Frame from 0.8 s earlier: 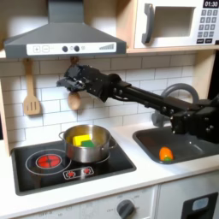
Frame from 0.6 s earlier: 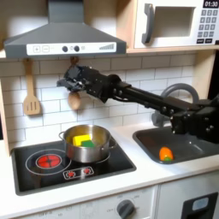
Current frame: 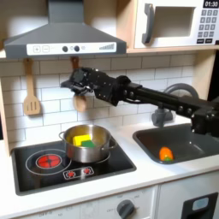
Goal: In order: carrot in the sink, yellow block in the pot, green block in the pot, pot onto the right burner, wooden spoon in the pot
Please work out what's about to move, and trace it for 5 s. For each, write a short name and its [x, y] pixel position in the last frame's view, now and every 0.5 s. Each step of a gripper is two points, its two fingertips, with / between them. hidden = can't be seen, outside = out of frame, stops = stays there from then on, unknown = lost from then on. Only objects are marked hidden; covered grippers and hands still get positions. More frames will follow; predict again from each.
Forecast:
wooden spoon: [78, 86] [78, 85] [77, 84] [79, 80] [80, 79] [78, 82] [79, 83] [79, 84] [75, 85] [73, 85] [72, 85]
gripper: [76, 86]/[80, 85] [77, 84]/[82, 84] [75, 82]/[80, 82] [75, 72]/[77, 72] [76, 72]/[76, 72] [75, 80]/[85, 80] [70, 81]/[88, 80] [64, 83]/[81, 81] [64, 88]/[81, 86] [64, 88]/[78, 86] [66, 87]/[73, 87]

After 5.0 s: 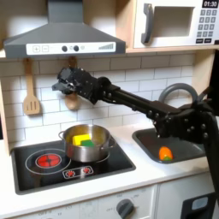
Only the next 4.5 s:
wooden spoon: [72, 85] [77, 85] [78, 85] [78, 84] [84, 89] [90, 96] [96, 103] [92, 110] [88, 117] [84, 123]
gripper: [66, 87]/[73, 87] [74, 87]/[79, 87] [75, 86]/[81, 86] [75, 83]/[80, 83] [80, 75]/[85, 76] [88, 81]/[93, 81] [92, 101]/[97, 101] [90, 114]/[95, 114] [80, 118]/[85, 118] [77, 117]/[90, 116]

